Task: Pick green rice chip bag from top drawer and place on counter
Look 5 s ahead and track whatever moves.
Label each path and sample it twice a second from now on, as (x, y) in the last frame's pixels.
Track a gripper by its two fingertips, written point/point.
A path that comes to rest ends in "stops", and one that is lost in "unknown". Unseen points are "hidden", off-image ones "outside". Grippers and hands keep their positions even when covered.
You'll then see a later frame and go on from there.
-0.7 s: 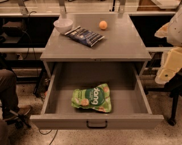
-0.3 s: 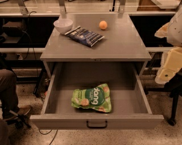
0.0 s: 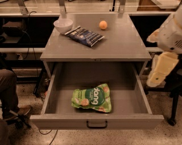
green rice chip bag: (93, 99) (93, 99) (93, 99) (93, 99) (93, 99) (93, 99) (93, 99) (93, 99) (93, 99) (96, 96) (106, 86)
robot gripper: (151, 85)/(148, 40) (131, 92)/(130, 54) (118, 95)/(118, 60) (109, 97)/(110, 63) (98, 99)/(99, 68) (89, 102)/(91, 73) (87, 105)/(90, 77) (87, 107)/(90, 80) (87, 106)/(90, 86) (90, 101)/(93, 87) (101, 89)/(103, 78)

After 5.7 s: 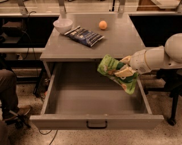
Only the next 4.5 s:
green rice chip bag: (119, 73) (124, 68) (134, 56) (137, 41) (136, 28) (130, 26) (126, 26) (123, 29) (121, 35) (121, 35)
robot gripper: (115, 74)/(117, 65) (120, 69)/(122, 60) (129, 57)/(134, 48) (133, 42)/(139, 33) (131, 27)/(138, 20) (124, 26)/(132, 19) (121, 25)/(128, 19) (118, 26)/(127, 18) (116, 32)/(133, 14) (120, 34)/(138, 14)

